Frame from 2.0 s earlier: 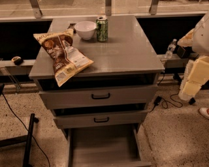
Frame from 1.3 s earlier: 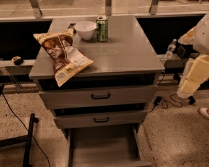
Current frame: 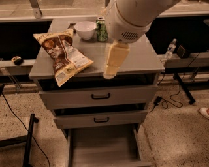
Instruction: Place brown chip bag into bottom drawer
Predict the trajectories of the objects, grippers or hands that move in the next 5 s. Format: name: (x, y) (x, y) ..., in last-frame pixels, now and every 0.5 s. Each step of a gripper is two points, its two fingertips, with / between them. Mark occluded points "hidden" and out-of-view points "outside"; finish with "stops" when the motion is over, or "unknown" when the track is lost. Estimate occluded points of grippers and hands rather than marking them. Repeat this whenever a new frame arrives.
brown chip bag: (63, 55) (63, 55) (63, 55) (63, 55) (63, 55) (58, 54) (54, 52) (67, 54) (79, 59) (82, 67) (88, 70)
robot gripper: (103, 14)/(108, 77) (95, 34)/(101, 86) (83, 46)/(90, 89) (74, 44)/(80, 85) (65, 48)/(69, 82) (60, 52)/(62, 74) (57, 53)/(59, 68) (71, 54)/(73, 71) (85, 60)/(88, 79) (91, 71)/(94, 91) (96, 74)/(99, 93)

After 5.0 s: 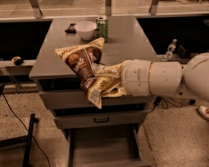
brown chip bag: (88, 70) (100, 91) (106, 99) (113, 116) (121, 136) (123, 138) (129, 148) (129, 148) (128, 149) (120, 142) (116, 140)
robot gripper: (96, 74)/(99, 93) (108, 95)/(111, 112) (115, 104)/(118, 121) (123, 119)/(125, 135) (130, 138)/(132, 153) (131, 140)/(131, 154) (134, 149)/(134, 162) (133, 150)/(133, 163) (132, 151)/(132, 163) (123, 145)/(121, 154) (119, 143)/(117, 153)

